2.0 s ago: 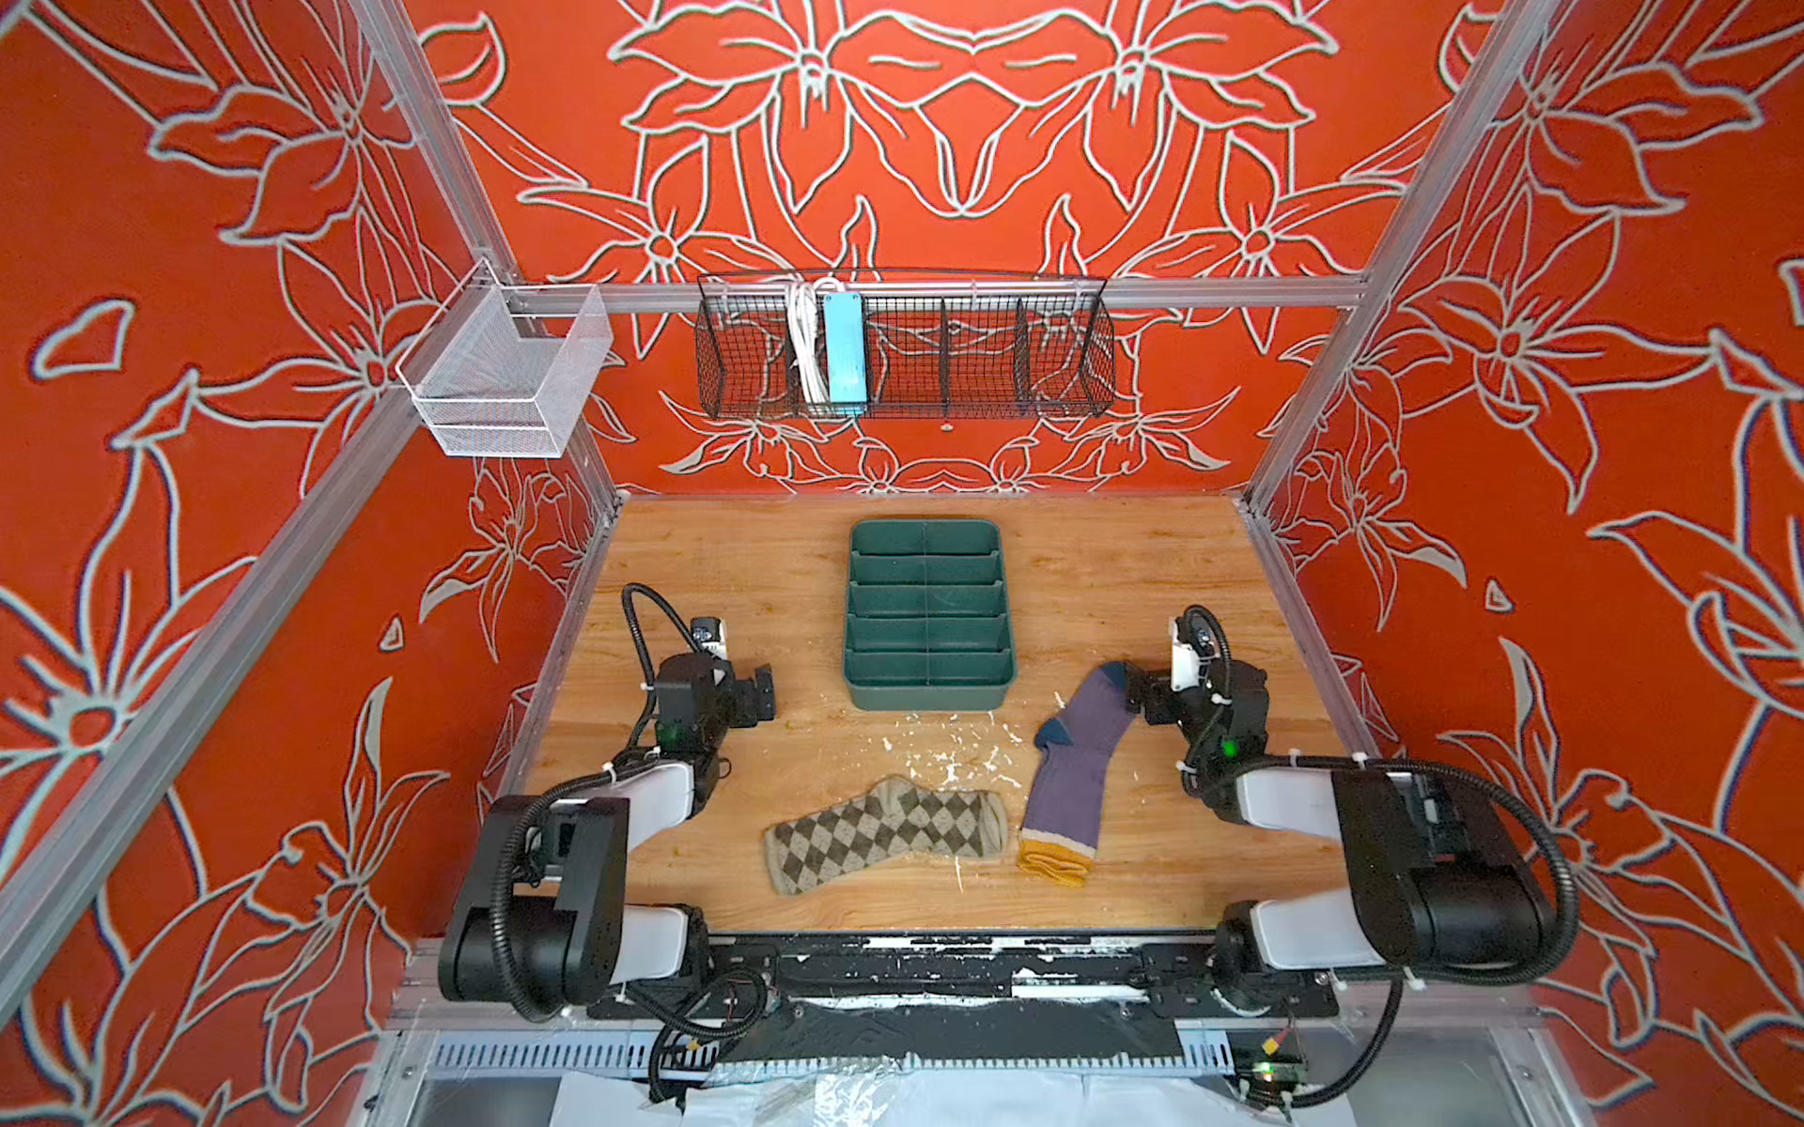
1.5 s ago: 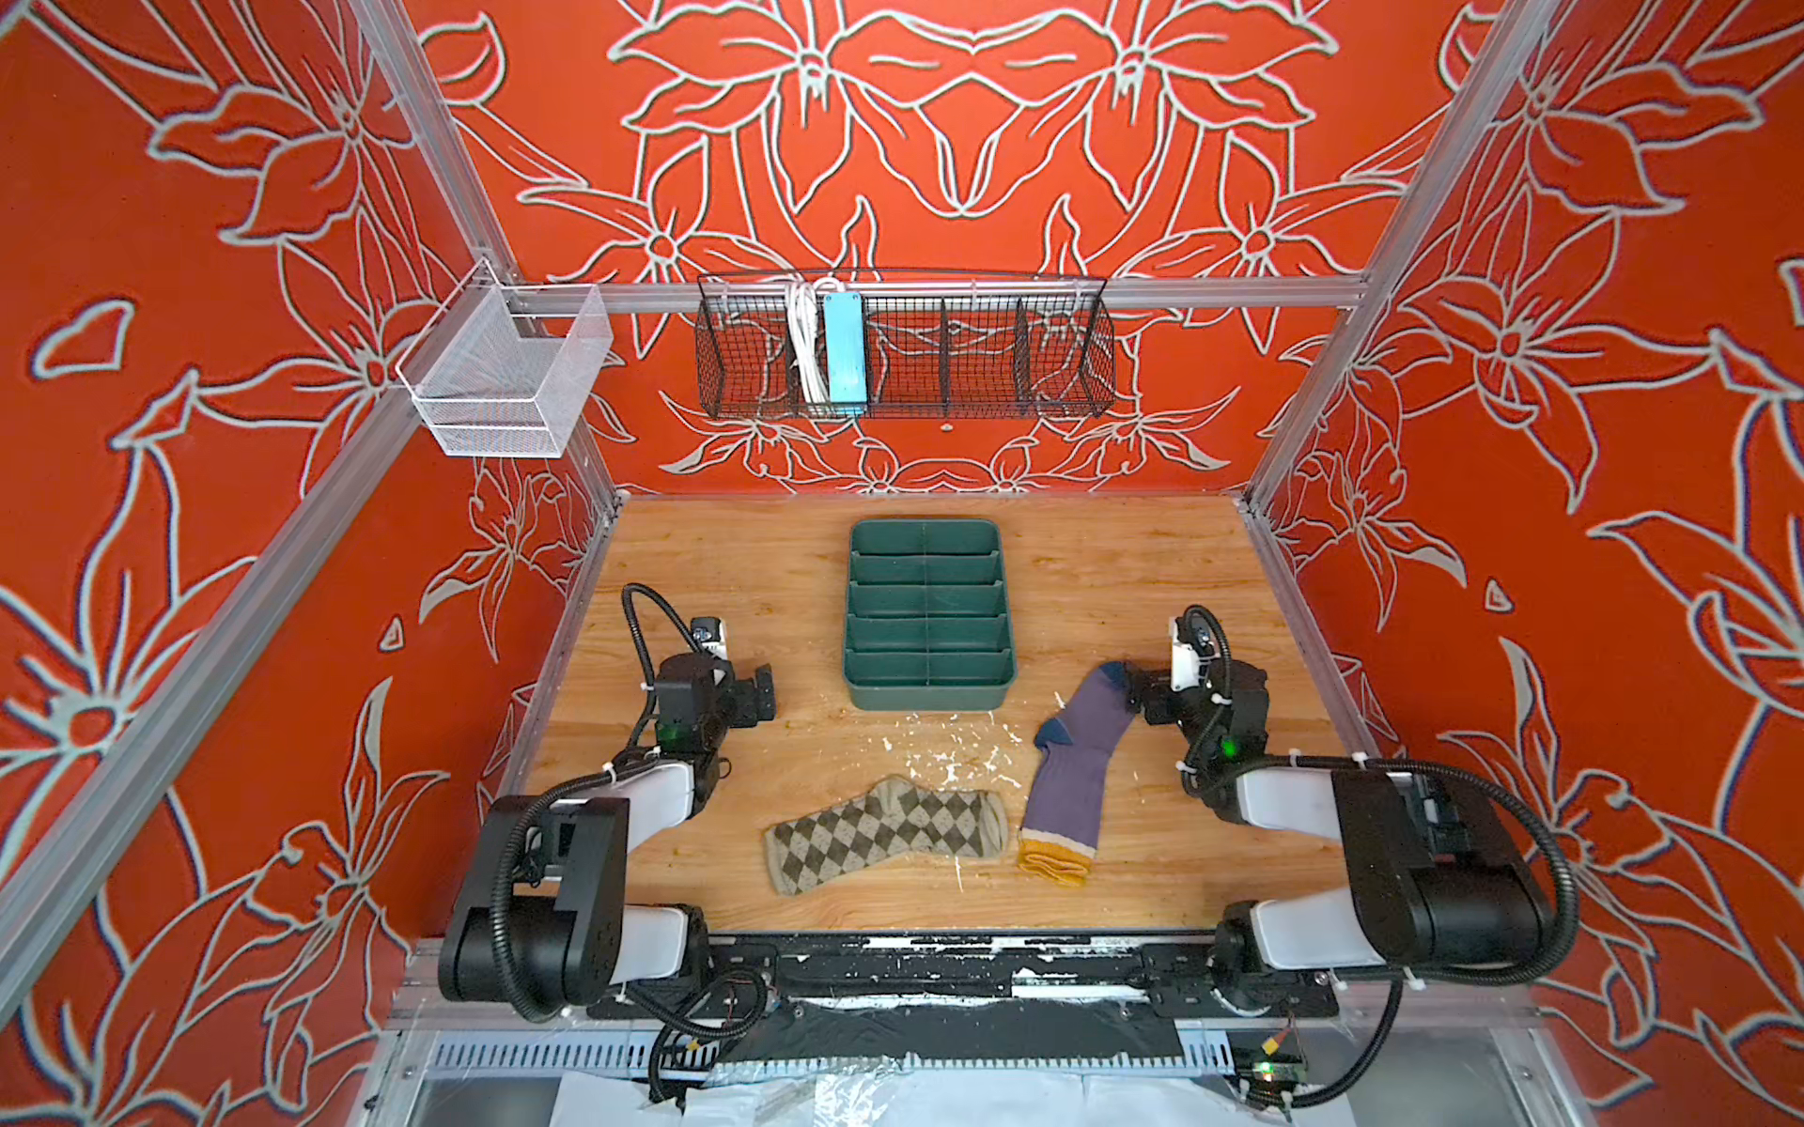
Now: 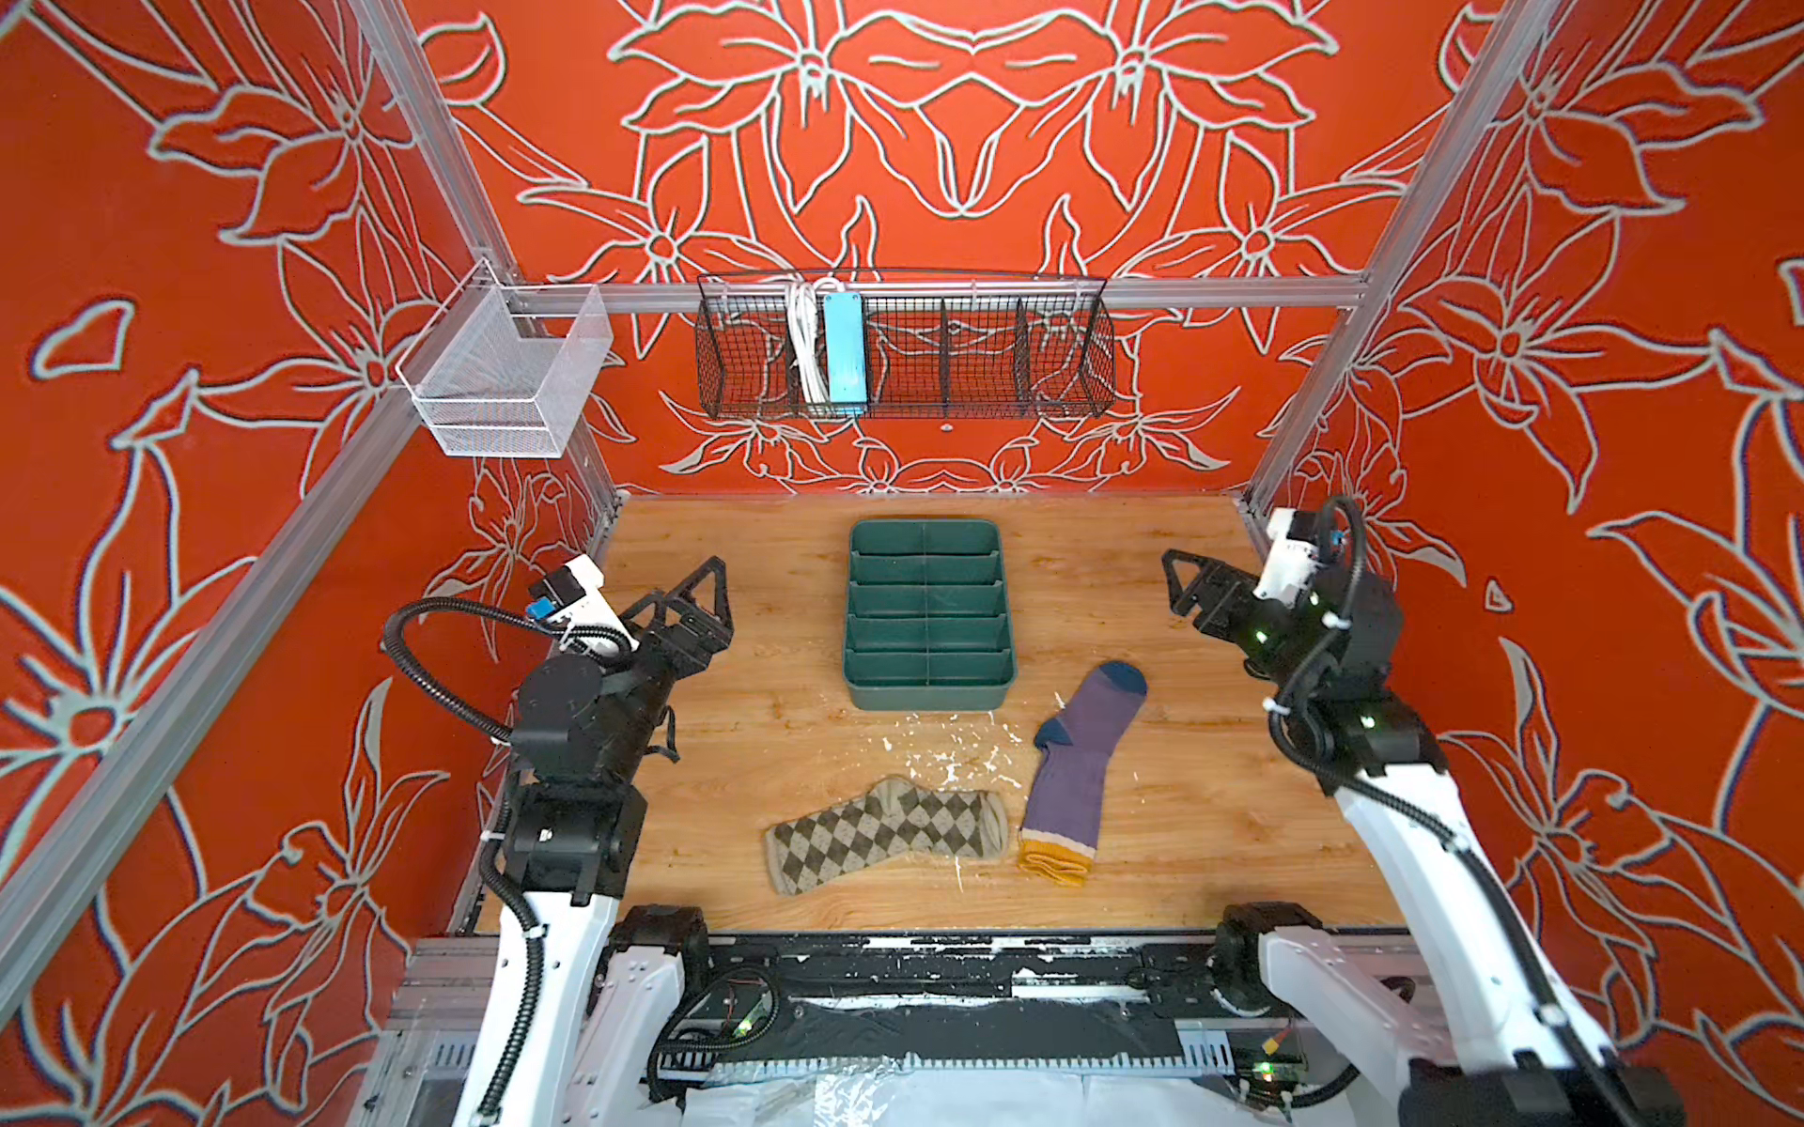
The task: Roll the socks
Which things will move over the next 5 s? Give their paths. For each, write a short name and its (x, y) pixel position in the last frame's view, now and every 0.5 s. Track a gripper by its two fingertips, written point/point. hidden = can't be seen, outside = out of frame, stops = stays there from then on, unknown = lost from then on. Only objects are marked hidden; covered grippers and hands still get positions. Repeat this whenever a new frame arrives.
green divided tray: (927, 611) (927, 611) (927, 611) (882, 618) (833, 626) (784, 633) stops
purple sock with yellow cuff: (1077, 769) (1077, 769) (1077, 769) (1077, 769) (1077, 769) (1077, 769) (1077, 769) (1077, 769) (1077, 769) (1053, 738) (1020, 677)
left gripper: (716, 558)/(727, 625) (834, 572)/(840, 620) (826, 614)/(829, 665) (820, 619)/(823, 670) (813, 621)/(818, 671) (807, 623)/(812, 673) (826, 621)/(829, 672) (855, 610)/(856, 664) (904, 619)/(894, 660) (908, 620)/(896, 659) (955, 683)/(925, 736)
right gripper: (1167, 552)/(1173, 606) (1032, 566)/(1029, 611) (992, 564)/(994, 596) (944, 575)/(948, 604) (895, 587)/(901, 614) (846, 599)/(854, 625) (889, 593)/(895, 621) (1056, 595)/(1048, 634) (1049, 663)/(1046, 695) (1012, 636)/(1006, 665) (977, 584)/(969, 612)

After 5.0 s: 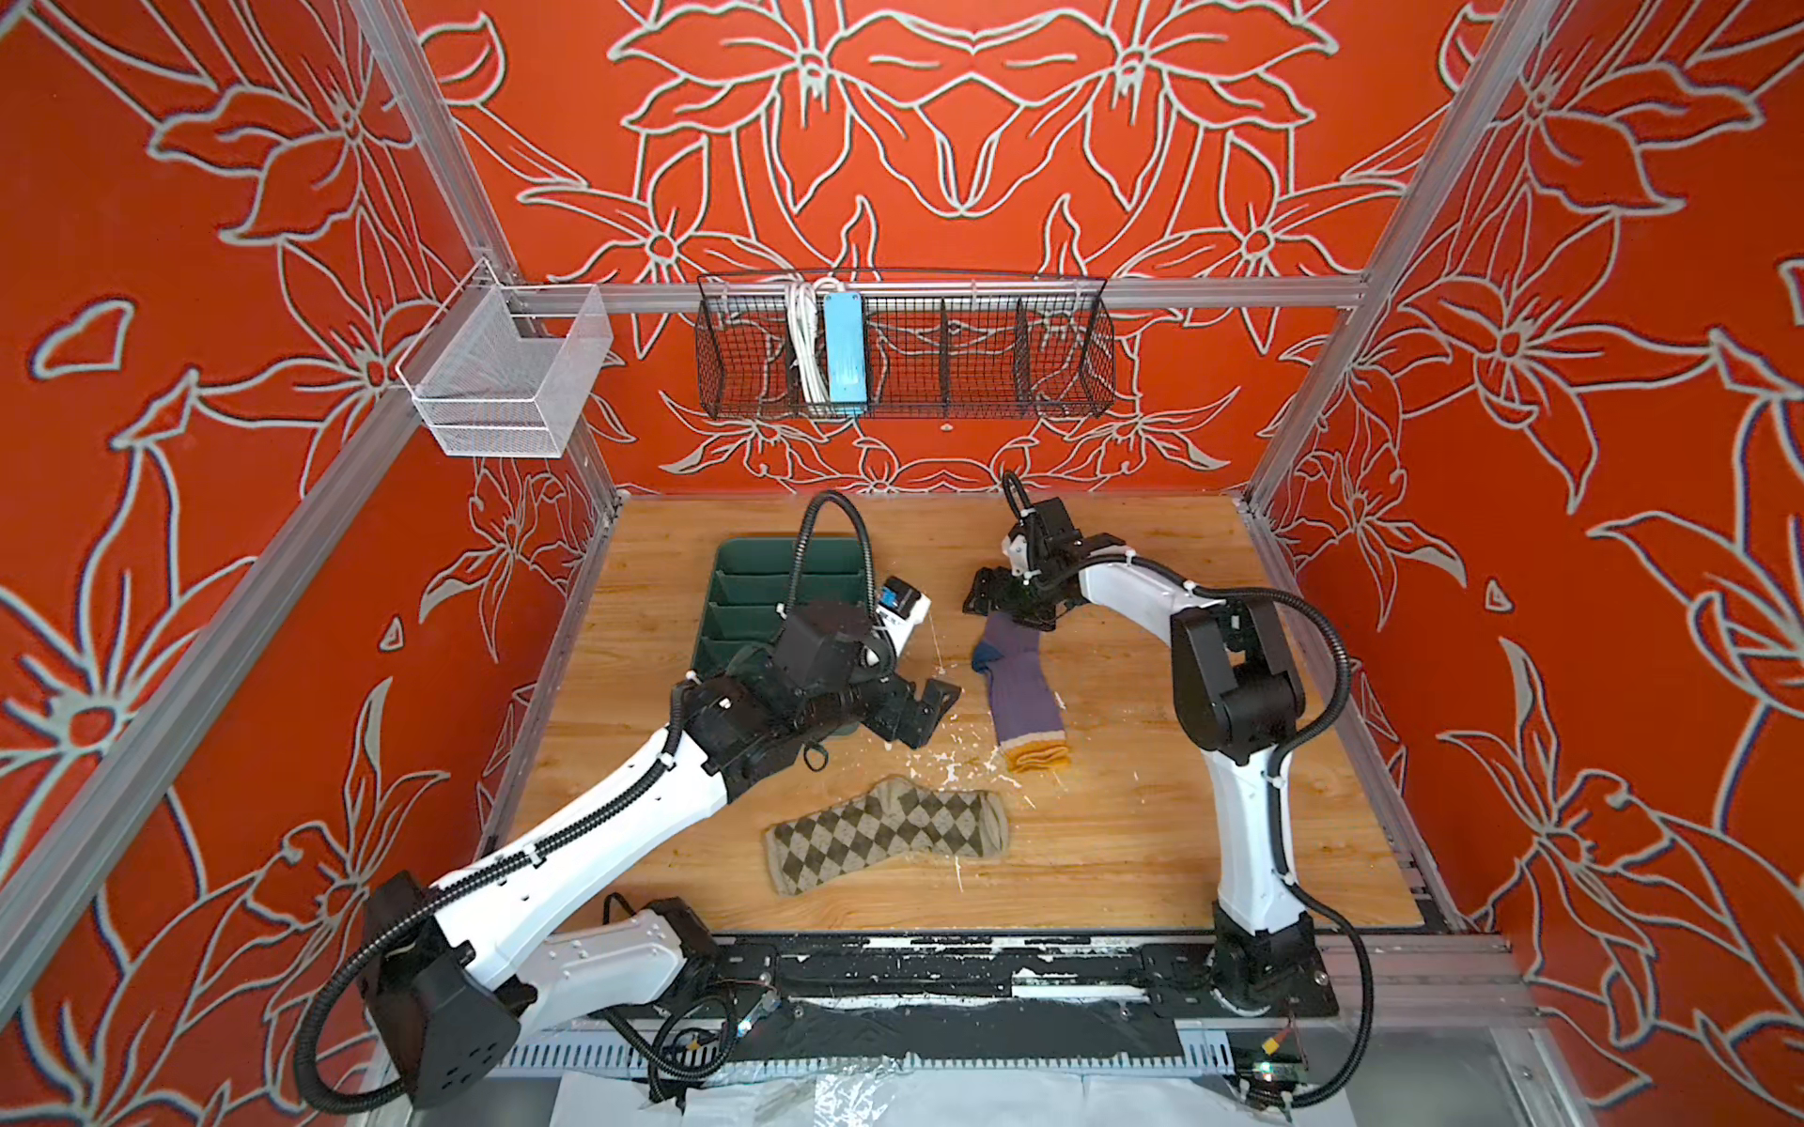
left gripper: (958, 687)/(927, 741) (991, 714)/(966, 752) (1023, 740)/(1004, 763) (1049, 755)/(1034, 766) (1034, 744)/(1020, 755) (1009, 733)/(992, 747) (1000, 728)/(983, 742) (992, 724)/(975, 738) (990, 722)/(973, 736) (974, 715)/(959, 729) (941, 718)/(925, 738)
right gripper: (975, 580)/(967, 609) (1036, 602)/(1044, 634) (1096, 623)/(1122, 659) (1144, 640)/(1184, 679) (1142, 651)/(1184, 685) (1108, 671)/(1136, 718) (1058, 716)/(1075, 753) (1014, 750)/(1022, 778) (993, 738)/(1002, 764) (989, 740)/(1000, 765) (1005, 746)/(1015, 766)

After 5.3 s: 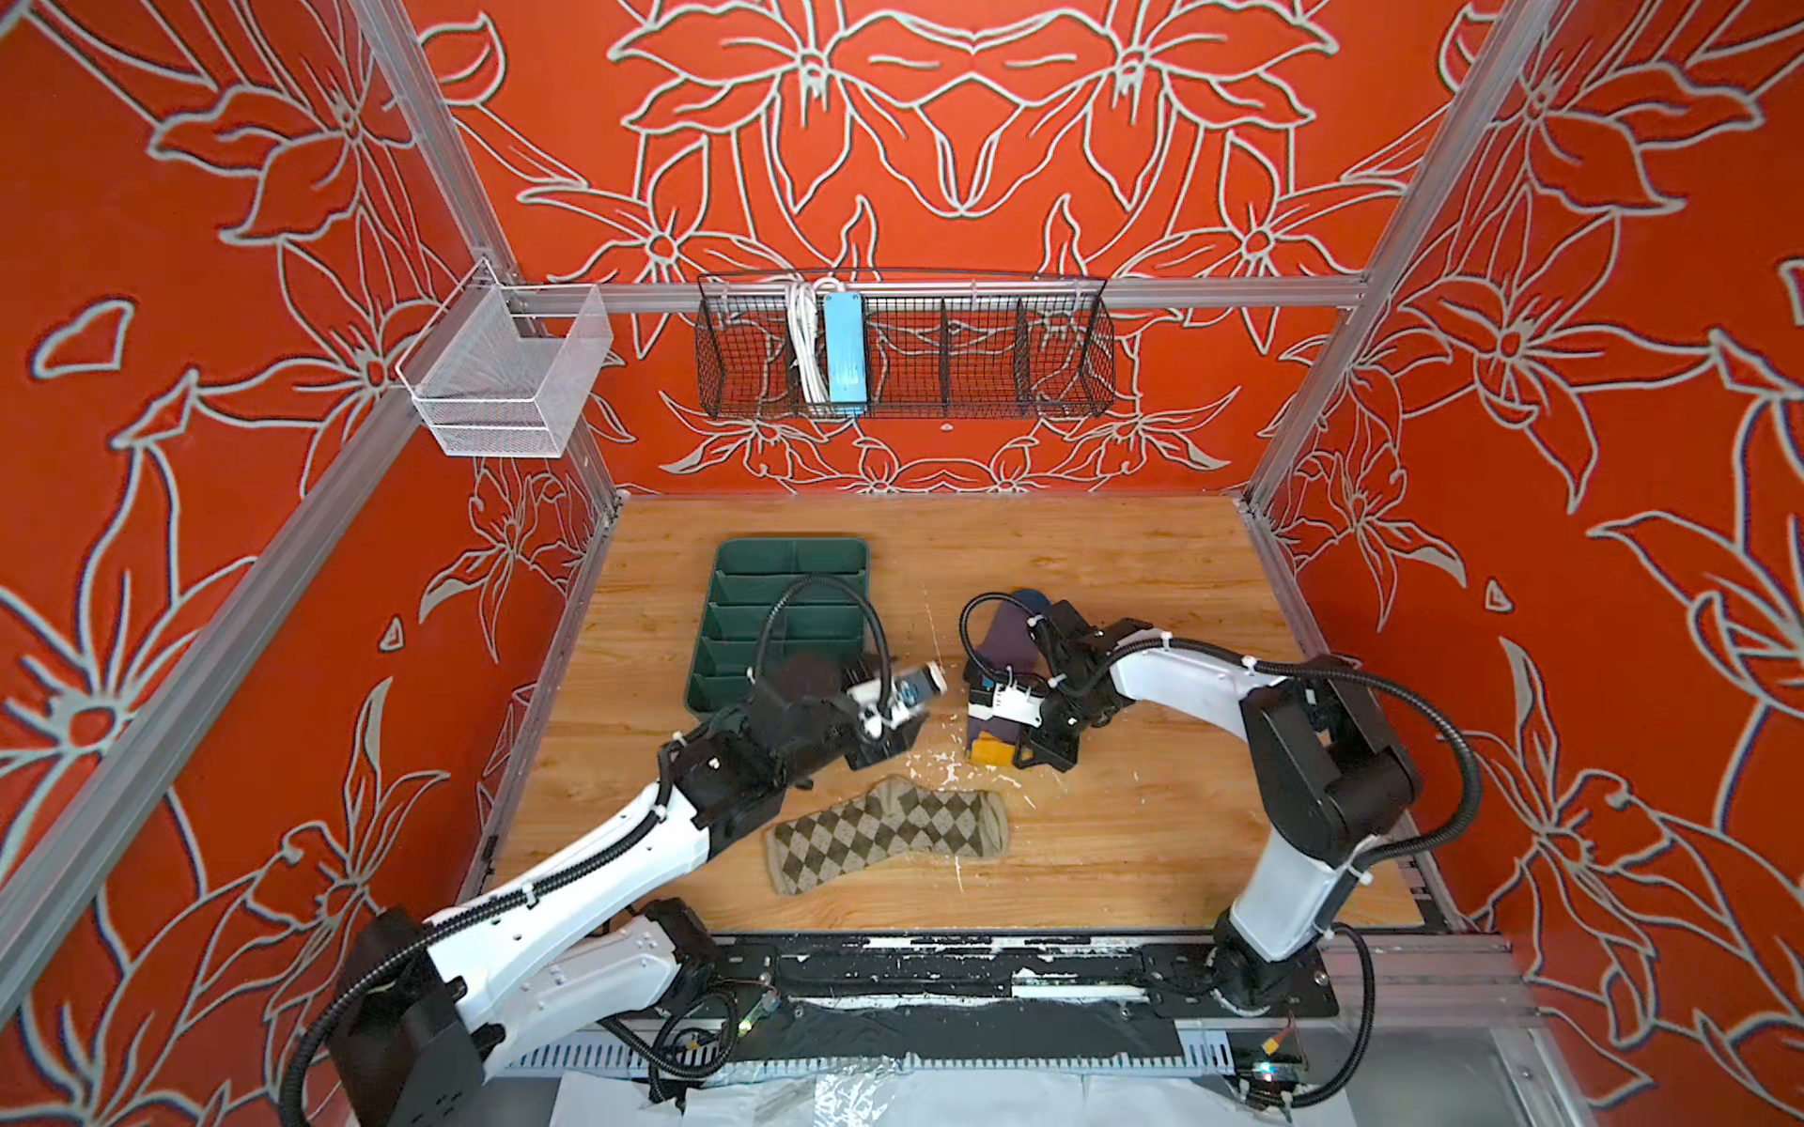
left gripper: (919, 721)/(902, 747) (978, 777)/(966, 793) (992, 769)/(979, 784) (1001, 764)/(987, 778) (1001, 764)/(987, 780) (1001, 741)/(984, 755) (997, 736)/(979, 750) (994, 731)/(974, 745) (971, 719)/(953, 735) (931, 693)/(911, 716) (915, 685)/(892, 714)
right gripper: (1018, 749)/(1026, 766) (1017, 748)/(1026, 765) (1023, 746)/(1033, 760) (1036, 723)/(1054, 739) (1060, 671)/(1096, 693) (1113, 628)/(1159, 687) (1046, 711)/(1071, 750) (995, 757)/(1006, 782) (994, 753)/(1007, 776) (1000, 761)/(1013, 782) (1007, 764)/(1018, 781)

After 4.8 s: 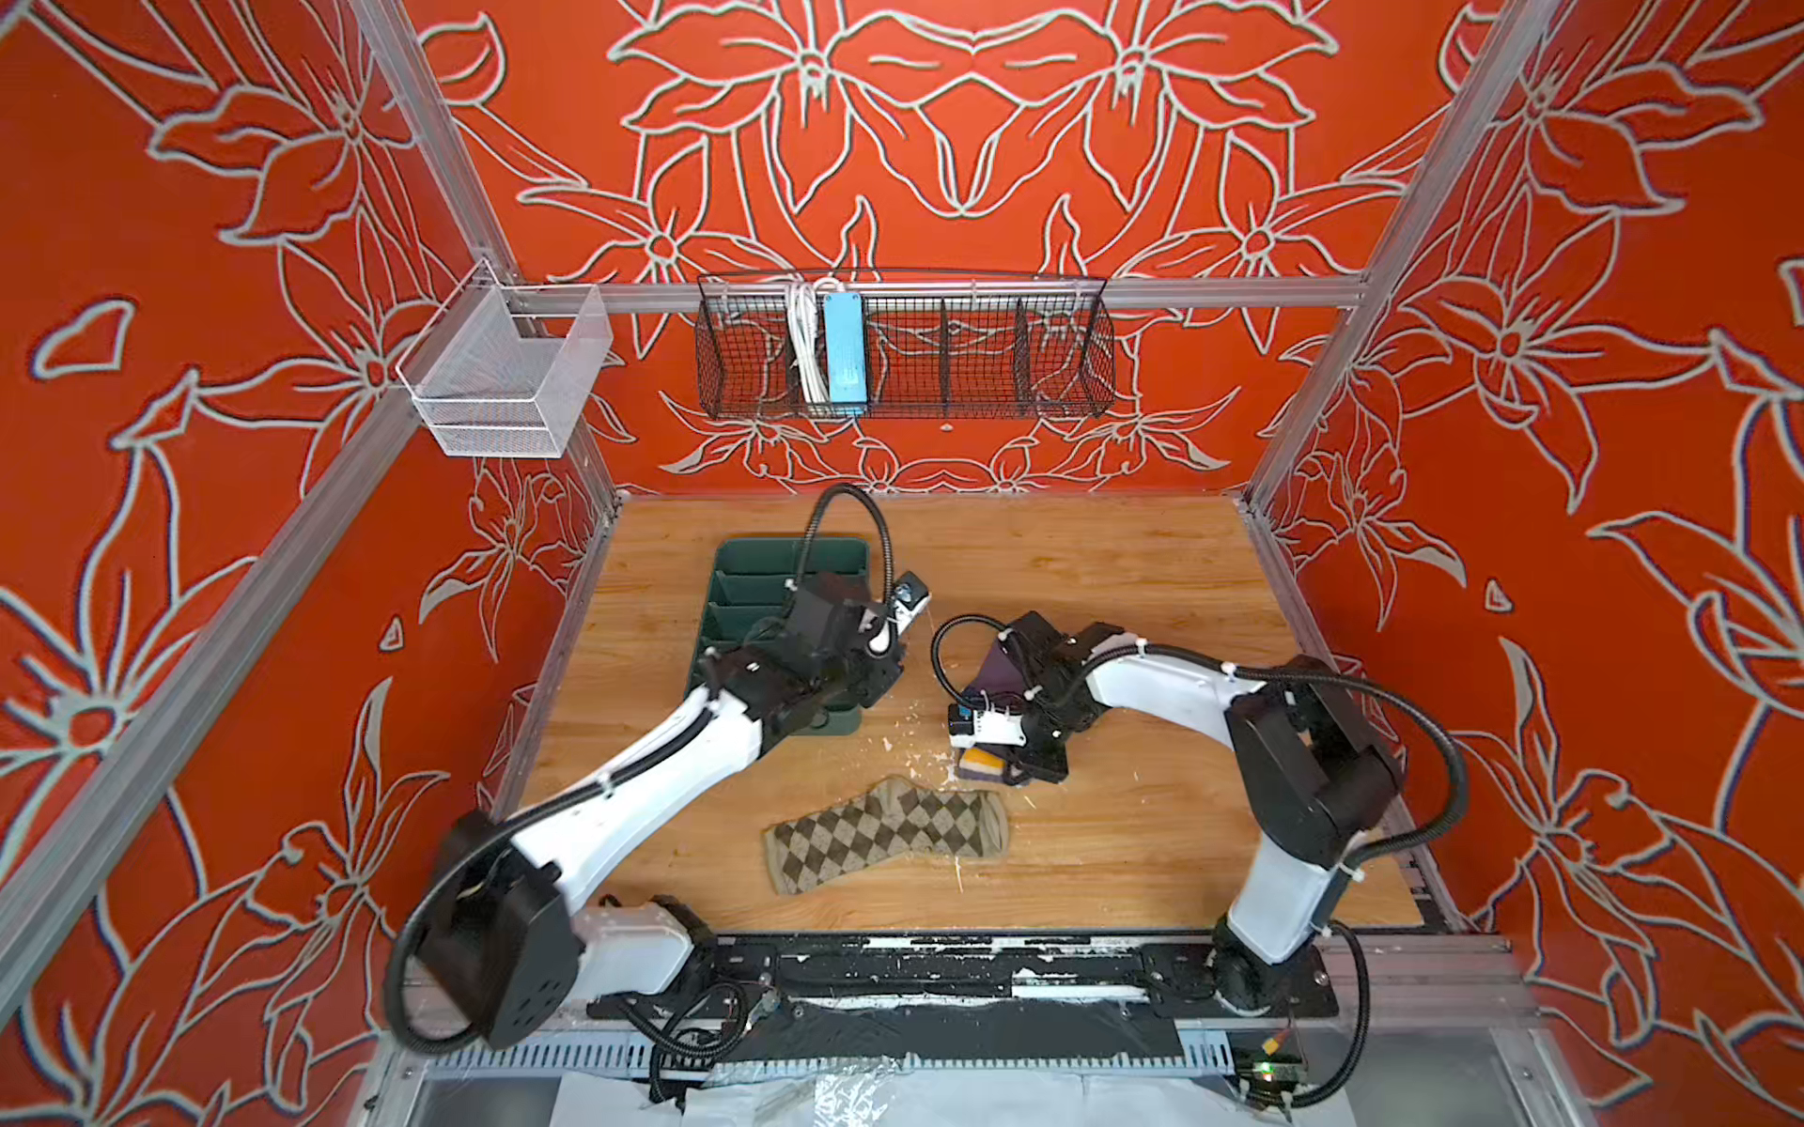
left gripper: (899, 668)/(874, 699) (939, 711)/(919, 736) (979, 755)/(963, 773) (990, 760)/(976, 777) (994, 758)/(978, 773) (990, 751)/(973, 765) (984, 742)/(967, 756) (978, 733)/(961, 747) (930, 713)/(911, 730) (888, 716)/(846, 758) (961, 817)/(947, 839)
right gripper: (1004, 766)/(1015, 783) (1011, 761)/(1024, 777) (1019, 756)/(1033, 770) (1038, 738)/(1056, 758) (1101, 654)/(1137, 704) (1076, 671)/(1107, 719) (1028, 715)/(1050, 751) (981, 758)/(992, 783) (987, 761)/(1001, 783) (992, 755)/(1006, 772) (1001, 747)/(1015, 761)

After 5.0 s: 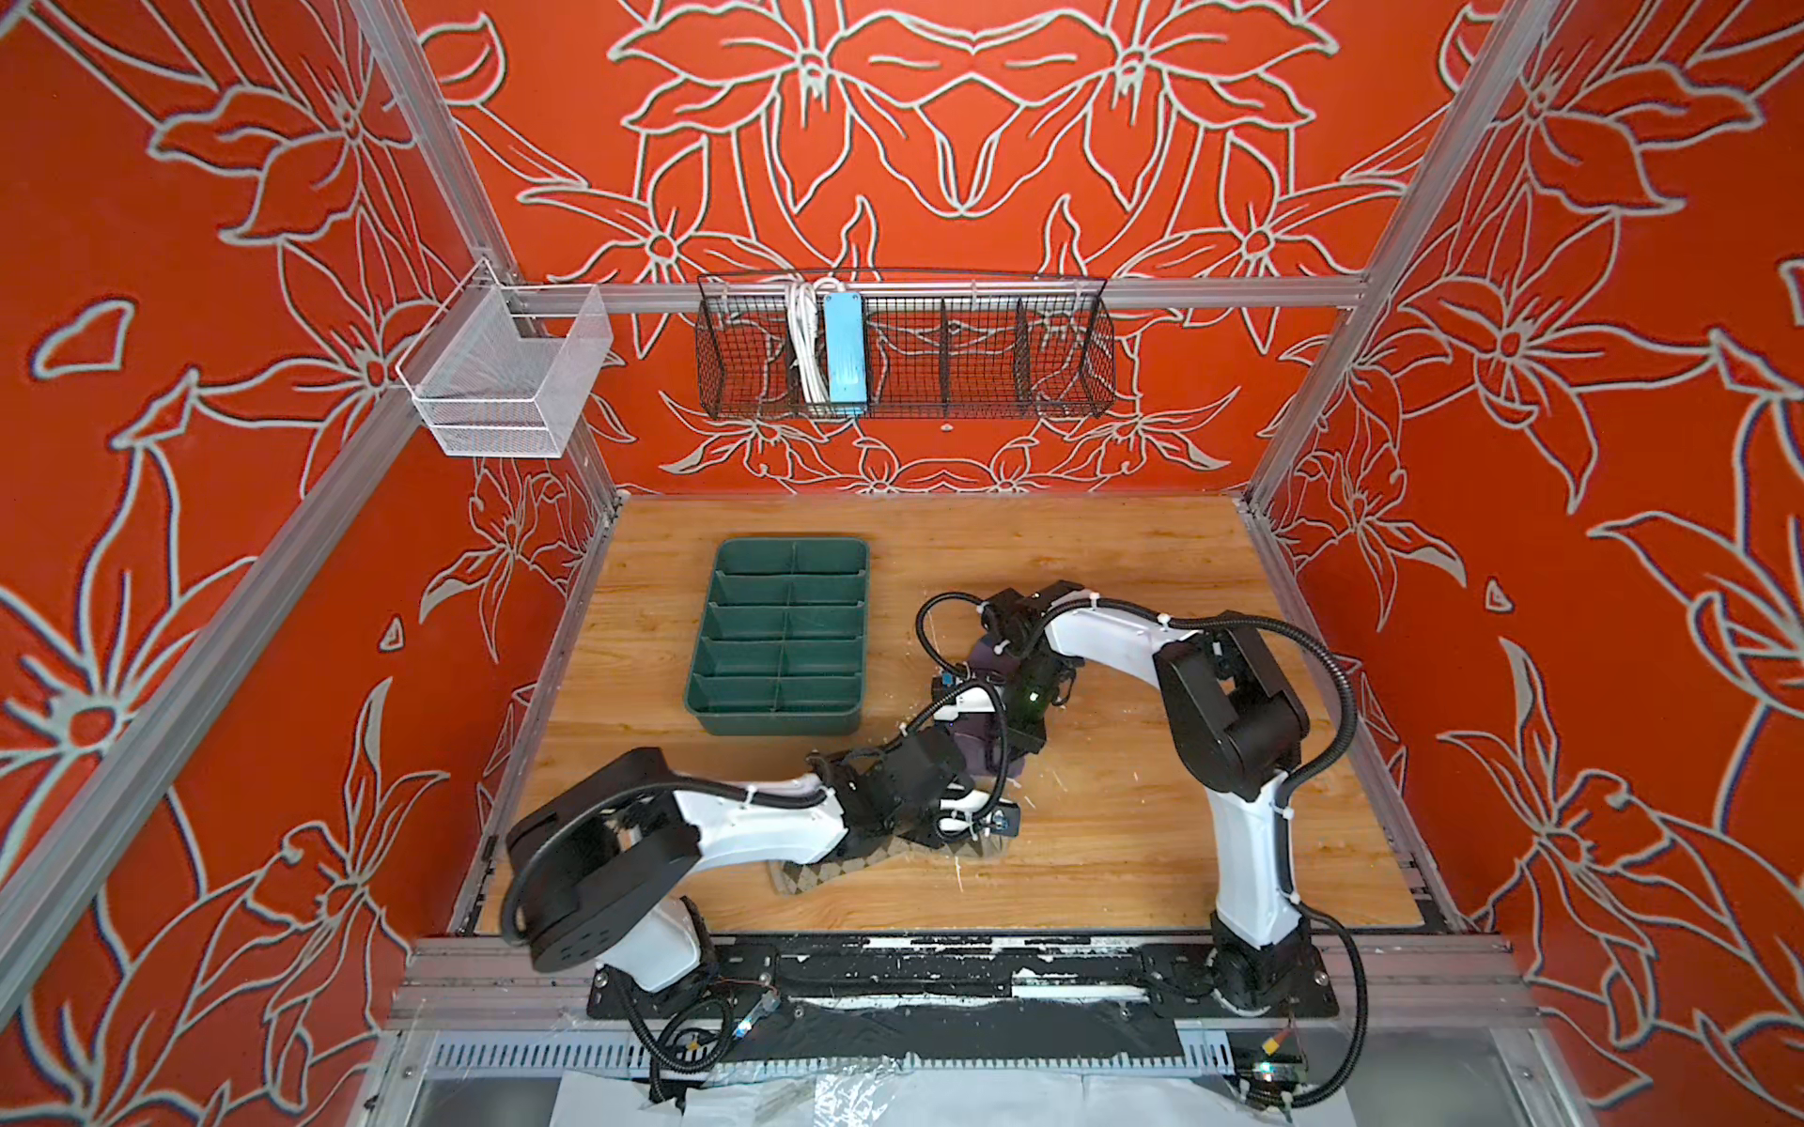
left gripper: (961, 817)/(947, 840) (981, 775)/(967, 792) (978, 769)/(962, 785) (976, 758)/(959, 774) (979, 733)/(962, 747) (972, 721)/(955, 735) (961, 714)/(942, 731) (917, 680)/(891, 709) (916, 703)/(891, 735) (971, 784)/(957, 806) (989, 755)/(975, 771)
right gripper: (1001, 747)/(1015, 761) (1006, 741)/(1020, 755) (1031, 703)/(1060, 722) (1056, 673)/(1096, 700) (1059, 685)/(1095, 729) (995, 740)/(1006, 767) (986, 737)/(998, 761) (997, 745)/(1010, 763) (1006, 744)/(1020, 758) (1013, 732)/(1027, 746) (1020, 727)/(1035, 741)

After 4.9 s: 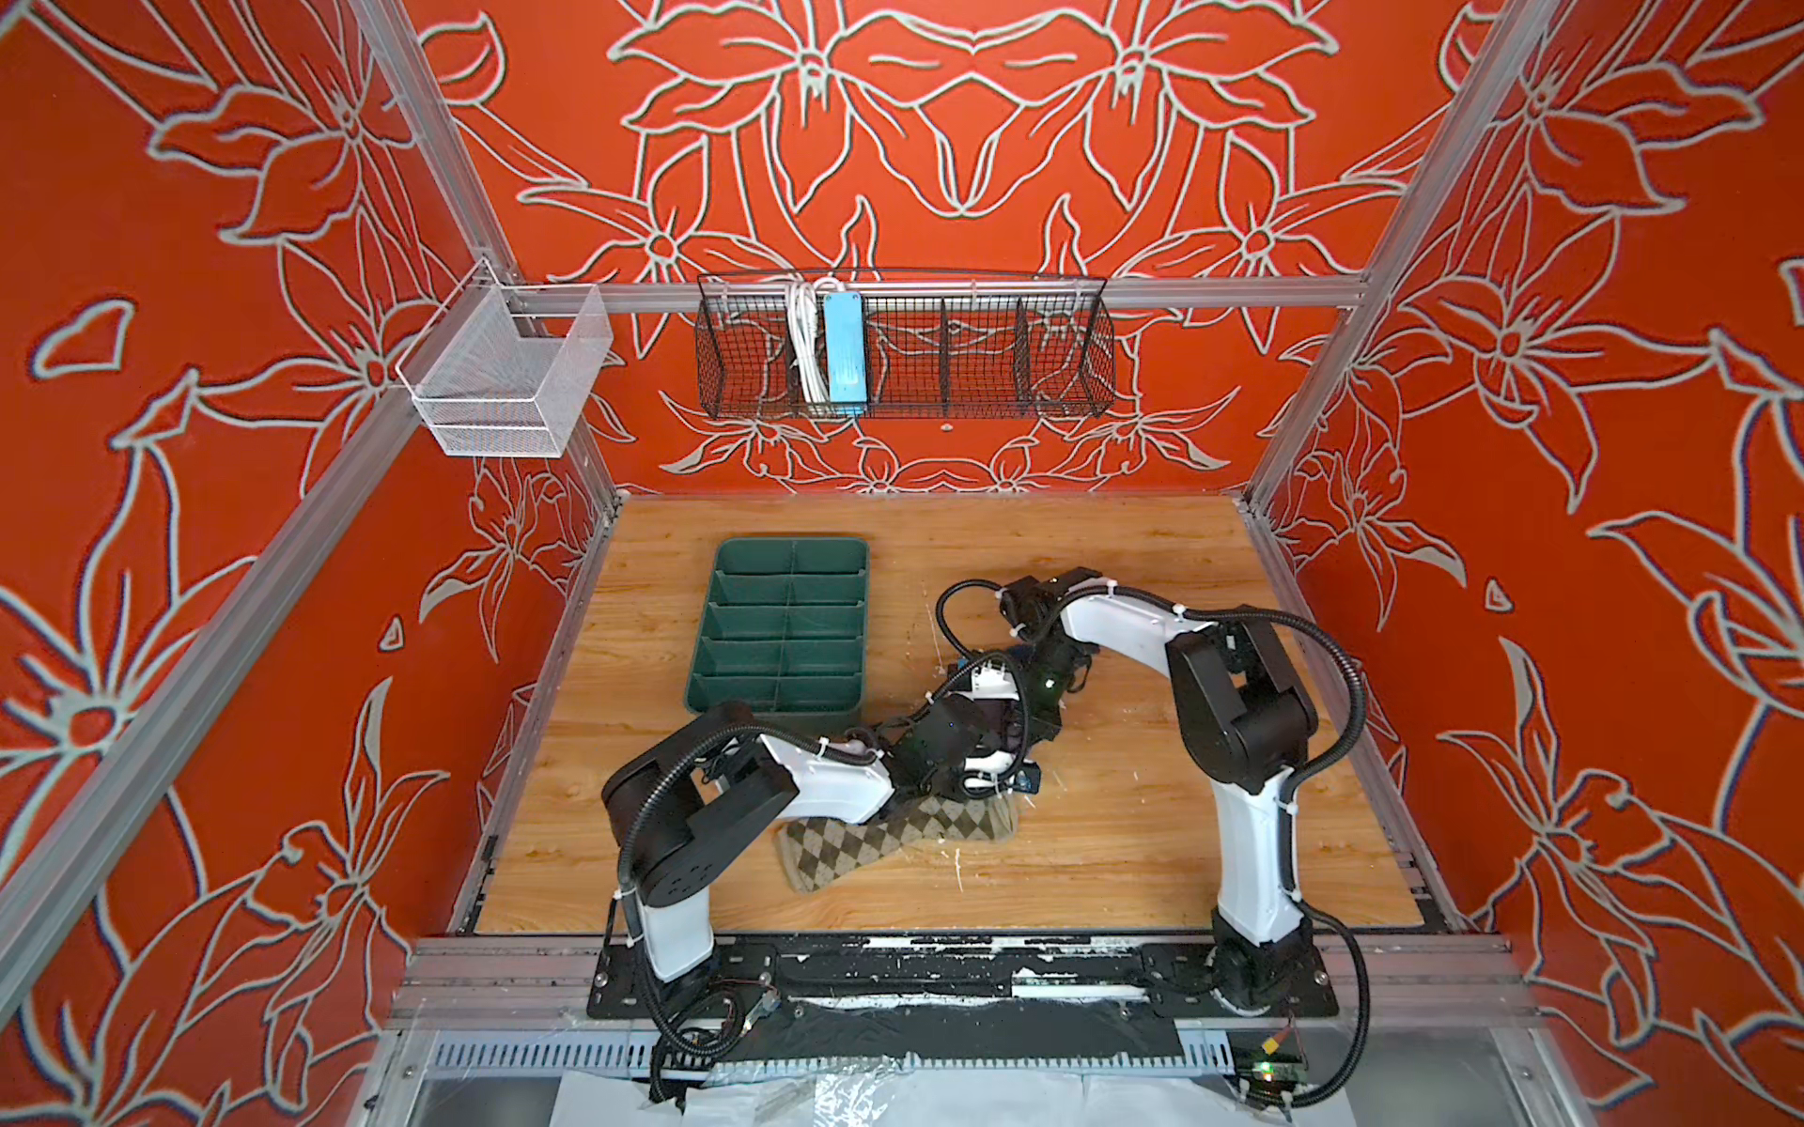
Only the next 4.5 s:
left gripper: (989, 755)/(975, 772) (987, 752)/(973, 769) (994, 729)/(973, 746) (993, 713)/(973, 730) (981, 704)/(964, 718) (970, 696)/(953, 710) (930, 634)/(899, 662) (982, 740)/(963, 763) (1015, 745)/(1000, 763) (1022, 730)/(1006, 747)
right gripper: (1018, 730)/(1032, 744) (1032, 716)/(1049, 730) (1090, 638)/(1136, 687) (1046, 733)/(1070, 769) (995, 735)/(1006, 761) (984, 727)/(995, 752) (1012, 741)/(1026, 755) (1026, 720)/(1040, 732) (1029, 711)/(1043, 725) (1038, 701)/(1054, 713)

